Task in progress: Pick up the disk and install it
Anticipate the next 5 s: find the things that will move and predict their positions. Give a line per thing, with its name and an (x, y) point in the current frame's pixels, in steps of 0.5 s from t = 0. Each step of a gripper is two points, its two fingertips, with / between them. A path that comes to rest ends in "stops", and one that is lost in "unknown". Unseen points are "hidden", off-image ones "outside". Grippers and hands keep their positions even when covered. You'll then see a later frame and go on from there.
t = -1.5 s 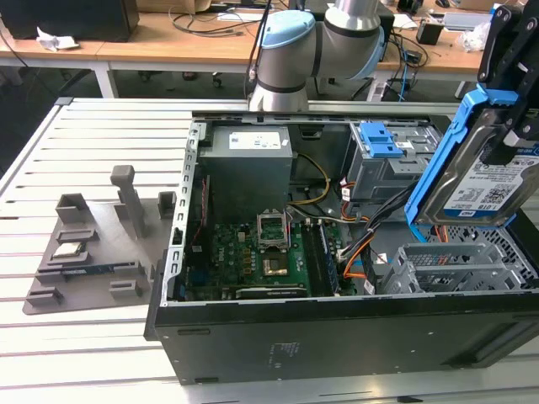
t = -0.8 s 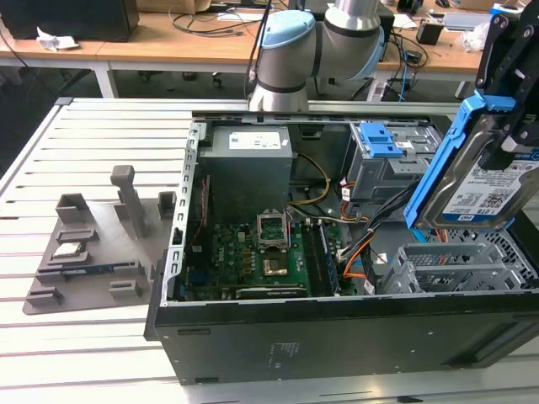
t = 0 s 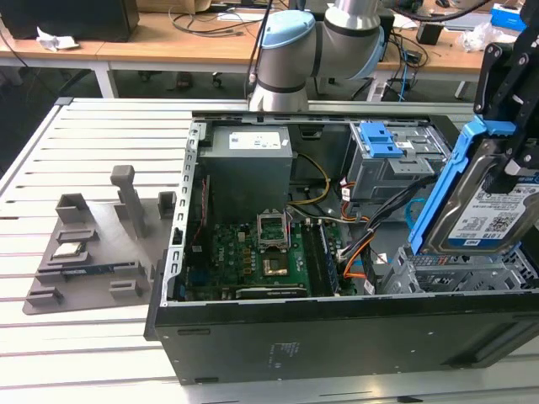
hard disk in blue caddy: (489, 192) (488, 196) (486, 200) (484, 197) (483, 196) (483, 196) (483, 198) (483, 201) (481, 205) (475, 216) (470, 223)
gripper: (471, 171)/(485, 190) (468, 181)/(481, 200) (467, 180)/(481, 199) (464, 176)/(477, 195) (464, 176)/(477, 195) (464, 176)/(477, 195) (464, 177)/(478, 196) (464, 180)/(478, 200) (463, 184)/(476, 203) (456, 195)/(468, 214) (451, 201)/(464, 220)

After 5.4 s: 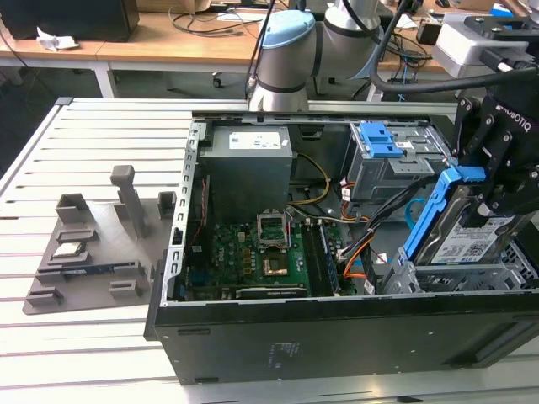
hard disk in blue caddy: (467, 228) (463, 232) (461, 236) (443, 269) (440, 276) stops
gripper: (449, 205)/(461, 224) (445, 211)/(456, 230) (443, 214)/(454, 233) (441, 211)/(456, 236) (440, 210)/(457, 237) (446, 222)/(449, 227) (447, 224)/(447, 225) (447, 224)/(448, 225) (464, 214)/(464, 214) (465, 204)/(465, 204) (458, 197)/(458, 198)

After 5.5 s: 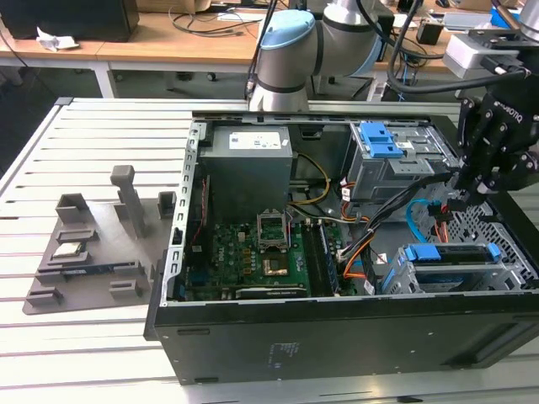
red and orange power cable: (444, 221) (444, 221) (444, 221) (444, 221) (445, 222) (448, 225) (451, 228) (453, 231) (454, 232) stops
gripper: (454, 192)/(462, 203) (451, 190)/(461, 206) (445, 201)/(454, 216) (444, 201)/(454, 216) (448, 207)/(450, 211) (448, 207)/(450, 211) (455, 220)/(458, 225) (462, 234)/(465, 238) (462, 237)/(464, 242) (462, 239)/(464, 244) (461, 242)/(464, 246)

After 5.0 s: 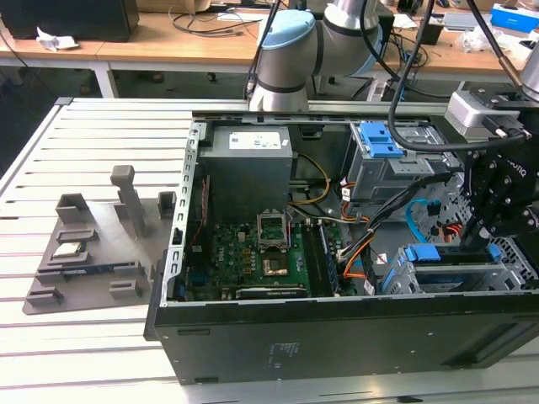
gripper: (461, 242)/(464, 246) (463, 243)/(466, 247) (459, 246)/(462, 250) (458, 245)/(461, 251) (464, 236)/(470, 245) (480, 226)/(480, 226) (485, 220)/(485, 220) (485, 219)/(486, 220) (479, 212)/(489, 225) (466, 204)/(475, 216) (436, 200)/(443, 212)

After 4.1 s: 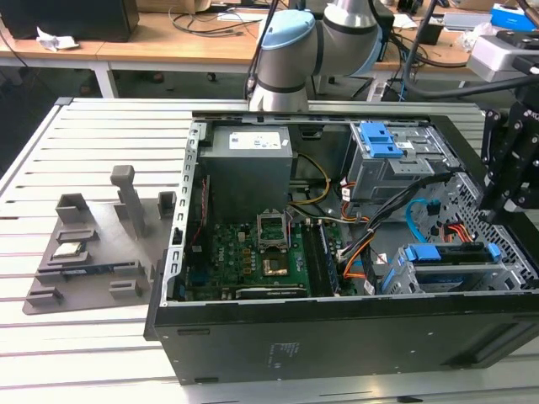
blue SATA data cable: (419, 218) (419, 218) (419, 218) (419, 218) (421, 217) (422, 218) (426, 221) (432, 226) stops
gripper: (478, 210)/(487, 223) (459, 202)/(467, 214) (431, 201)/(439, 213) (418, 205)/(425, 217) (420, 209)/(422, 213) (420, 210)/(423, 213) (430, 231)/(432, 235) (438, 237)/(441, 241) (440, 234)/(442, 239) (441, 238)/(444, 242) (445, 240)/(448, 244)

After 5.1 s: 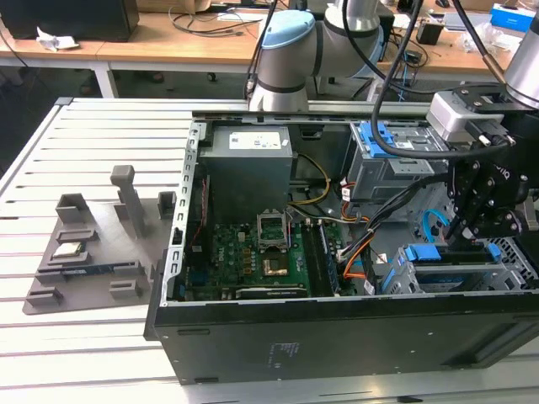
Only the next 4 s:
gripper: (445, 241)/(448, 245) (444, 242)/(447, 246) (443, 244)/(446, 248) (443, 244)/(445, 248) (440, 240)/(448, 253) (448, 229)/(456, 242) (458, 221)/(461, 225) (464, 216)/(465, 216) (465, 216)/(465, 216)

